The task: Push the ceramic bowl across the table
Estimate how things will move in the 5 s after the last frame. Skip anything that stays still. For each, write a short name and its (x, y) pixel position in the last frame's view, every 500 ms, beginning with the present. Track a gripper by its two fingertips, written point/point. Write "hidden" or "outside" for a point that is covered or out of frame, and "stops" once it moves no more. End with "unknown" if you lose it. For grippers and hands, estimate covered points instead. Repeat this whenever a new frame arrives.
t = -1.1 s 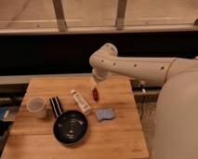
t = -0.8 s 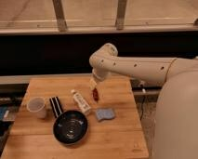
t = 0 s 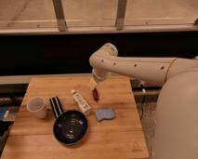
black ceramic bowl: (71, 128) (71, 128) (71, 128) (71, 128) (71, 128) (71, 128) (71, 128) (71, 128) (68, 129) (64, 131) (59, 136)
robot's right gripper: (91, 90)/(105, 78) (91, 90)/(105, 78) (95, 87)/(101, 82) (105, 96)/(106, 95) (106, 100)/(107, 100) (99, 105)/(100, 104) (89, 115)/(90, 114) (96, 120)/(97, 119) (92, 122)/(93, 121) (82, 119)/(82, 118) (73, 119)/(73, 118)

